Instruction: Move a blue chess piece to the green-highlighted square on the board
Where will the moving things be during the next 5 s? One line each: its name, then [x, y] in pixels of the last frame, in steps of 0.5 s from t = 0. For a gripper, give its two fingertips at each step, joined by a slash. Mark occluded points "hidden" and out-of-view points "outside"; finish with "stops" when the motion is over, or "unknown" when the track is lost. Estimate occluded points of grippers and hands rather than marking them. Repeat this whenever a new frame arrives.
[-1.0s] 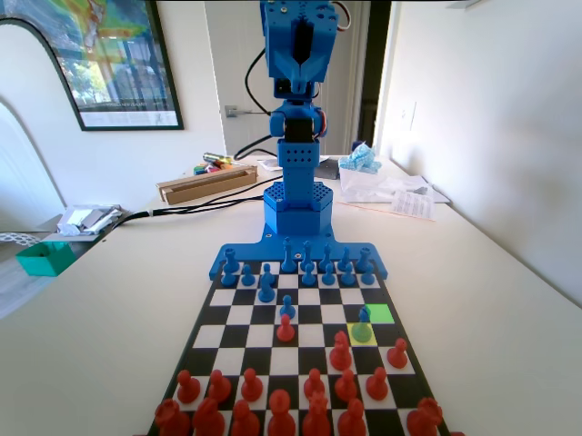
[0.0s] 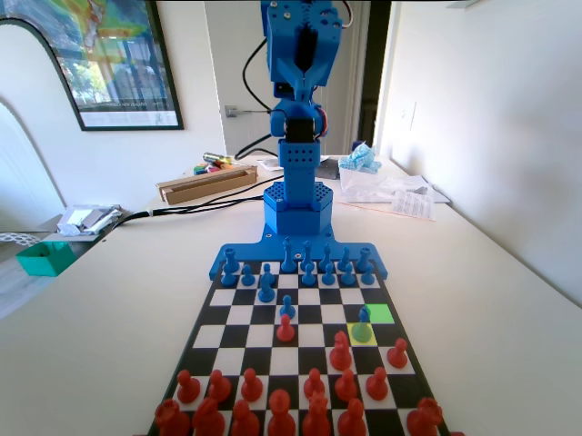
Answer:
blue chess piece: [362, 326] [362, 326] [362, 326] [362, 326] [362, 326] [362, 326] [362, 326] [363, 326] [366, 326] [369, 325] [377, 315]
gripper: [295, 127]/[295, 127] [297, 133]/[297, 133] [299, 238]/[302, 239] [325, 304]/[345, 311] [338, 317]/[356, 324] [354, 325]/[373, 332] [352, 340]/[372, 347] [356, 343]/[368, 347] [355, 341]/[366, 344] [354, 336]/[358, 337] [370, 329]/[373, 330]

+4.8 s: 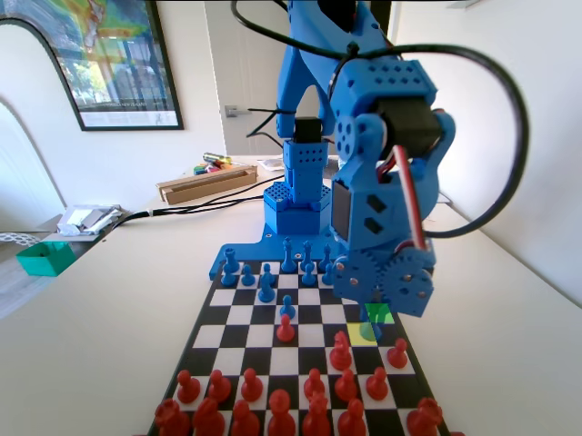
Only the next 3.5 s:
blue chess piece: [371, 325] [387, 299] [383, 301] [381, 306] stops
gripper: [359, 336]/[362, 337] [378, 312]/[381, 313] [372, 311]/[376, 312] [372, 311]/[390, 316] [405, 260]/[439, 262] [331, 69]/[331, 69] [289, 79]/[289, 79] [289, 116]/[289, 116]

